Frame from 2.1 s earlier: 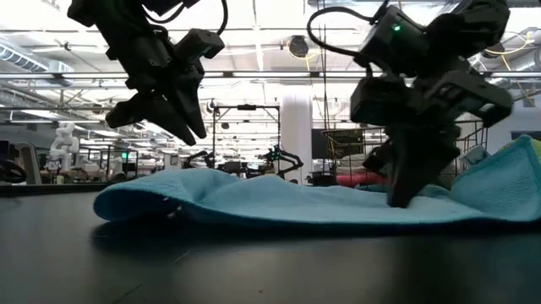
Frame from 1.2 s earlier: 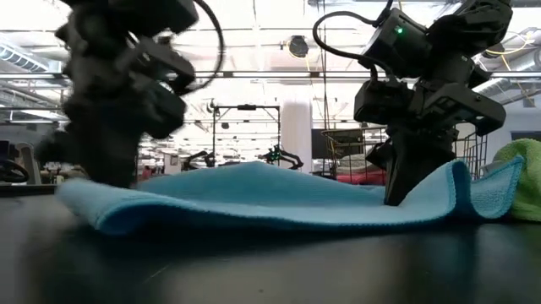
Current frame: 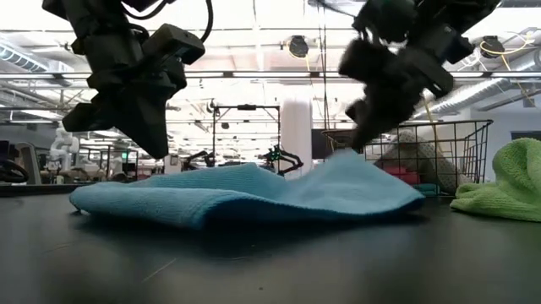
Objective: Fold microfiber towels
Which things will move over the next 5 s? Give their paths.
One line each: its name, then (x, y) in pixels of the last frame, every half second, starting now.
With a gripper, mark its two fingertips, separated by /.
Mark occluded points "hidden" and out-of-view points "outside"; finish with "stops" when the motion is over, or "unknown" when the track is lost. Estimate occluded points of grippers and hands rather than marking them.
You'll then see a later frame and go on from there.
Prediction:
blue microfiber towel: (255, 194) (304, 196) (295, 193) (268, 196) (188, 197) (172, 197) (172, 197) (186, 197) (203, 196) (220, 196) (220, 196)
robot's left gripper: (161, 157)/(164, 155) (166, 157)/(169, 155) (201, 186)/(205, 184) (142, 226)/(146, 225) (116, 184)/(119, 184) (151, 174)/(154, 172) stops
robot's right gripper: (348, 149)/(348, 149) (367, 165)/(367, 165) (339, 146)/(339, 146) (360, 162)/(360, 162) (360, 153)/(360, 153) (347, 166)/(347, 166) (333, 172)/(333, 172) (330, 208)/(330, 208) (382, 184)/(382, 184) (384, 171)/(384, 171) (386, 199)/(386, 199)

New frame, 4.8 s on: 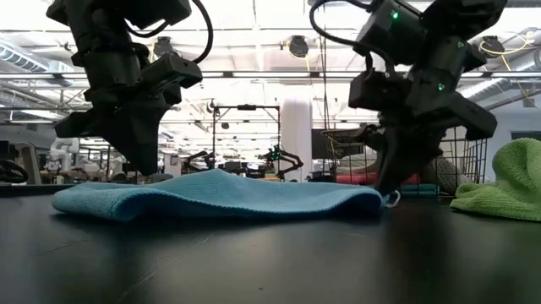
blue microfiber towel: (220, 196) (221, 196) (221, 196) (224, 196) (247, 196) (277, 197) (277, 197) (277, 197) (277, 197) (280, 197) (281, 195)
robot's left gripper: (149, 174)/(152, 173) (149, 174)/(153, 173) (150, 174)/(153, 173) (150, 174)/(154, 173) (150, 174)/(153, 173) (151, 174)/(154, 172) (131, 179)/(134, 179) (103, 186)/(123, 182) (96, 207)/(121, 204) (115, 204)/(137, 197) (148, 182)/(149, 182)
robot's right gripper: (381, 195)/(381, 195) (418, 210)/(418, 210) (385, 187)/(385, 187) (386, 206)/(386, 206) (441, 204)/(441, 204) (402, 164)/(402, 164) (371, 148)/(371, 148) stops

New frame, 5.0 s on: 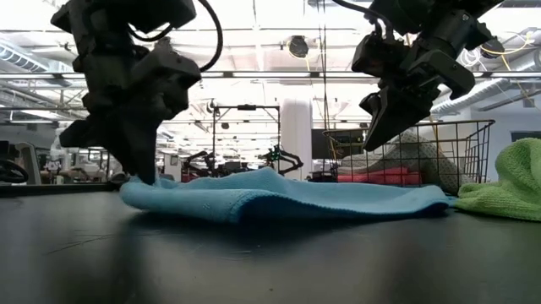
blue microfiber towel: (281, 195) (245, 161) (214, 137) (232, 133) (262, 142) (267, 144) (265, 144) (264, 142) (263, 142) (268, 139) (260, 129)
robot's left gripper: (148, 182)/(149, 182) (196, 62)/(196, 62) outside (239, 12)/(239, 12) (268, 41)/(268, 40) (268, 42)/(268, 42) (268, 43)/(268, 43) (267, 45)/(268, 45) (267, 48)/(267, 47) (267, 50)/(267, 49) (250, 25)/(250, 24)
robot's right gripper: (368, 148)/(368, 148) (360, 143)/(360, 143) (308, 83)/(308, 83) (284, 41)/(284, 41) (280, 110)/(281, 112) (268, 109)/(275, 115) (242, 113)/(249, 117) (243, 106)/(252, 111) (244, 102)/(248, 106) (253, 89)/(253, 89) (328, 42)/(328, 42)

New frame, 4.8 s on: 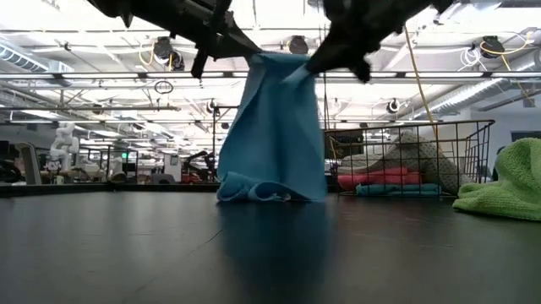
blue microfiber towel: (275, 135) (237, 121) (216, 124) (224, 137) (230, 134) (229, 134) (228, 134) (228, 134) (230, 128) (233, 119) (238, 112)
robot's left gripper: (259, 50)/(260, 49) outside (232, 7)/(232, 6) (236, 40)/(236, 40) (242, 37)/(242, 36) (243, 37)/(243, 36) (243, 36)/(243, 36) (243, 36)/(243, 35) (243, 35)/(244, 34) (235, 42)/(235, 42) (218, 11)/(219, 10)
robot's right gripper: (306, 70)/(306, 70) (339, 14)/(339, 14) (304, 60)/(304, 60) (264, 68)/(265, 69) (254, 94)/(262, 102) (245, 109)/(254, 115) (240, 96)/(249, 104) (233, 103)/(242, 112) (238, 108)/(241, 112) (257, 50)/(257, 50) (304, 35)/(304, 35)

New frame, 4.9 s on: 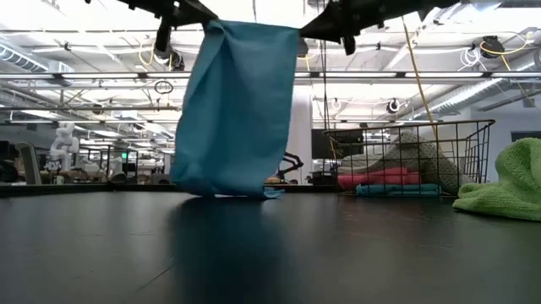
blue microfiber towel: (235, 111) (249, 113) (264, 114) (232, 97) (238, 104) (246, 74) (236, 86) (225, 97) (171, 104) (186, 98) (179, 103)
robot's left gripper: (218, 19)/(218, 18) (211, 24)/(211, 23) (203, 26)/(203, 26) outside (179, 26)/(178, 26) outside outside outside outside stops
robot's right gripper: (299, 32)/(299, 32) (310, 45)/(310, 45) (318, 40)/(318, 40) (317, 28)/(317, 28) (312, 42)/(312, 42) outside outside (284, 54)/(284, 54) (268, 70)/(269, 79) (235, 75)/(234, 91) (219, 70)/(214, 90)

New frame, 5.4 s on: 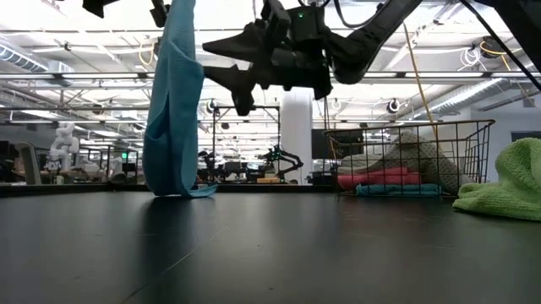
blue microfiber towel: (172, 106) (171, 106) (171, 105) (178, 103) (224, 93) (257, 94) (263, 120) (262, 121) (260, 115) (253, 123) (243, 140)
robot's left gripper: outside outside outside outside outside (189, 2)/(188, 2) (195, 42)/(195, 42) (194, 36)/(194, 36) (185, 37)/(185, 36) (189, 49)/(189, 49) (178, 91)/(178, 91)
robot's right gripper: (206, 46)/(201, 66) (198, 53)/(195, 73) (193, 59)/(191, 79) (191, 70)/(191, 71) (268, 10)/(268, 10) (314, 24)/(314, 24) (299, 47)/(299, 47) (285, 57)/(285, 57) (299, 55)/(299, 55) (298, 67)/(298, 67) (294, 98)/(294, 98)

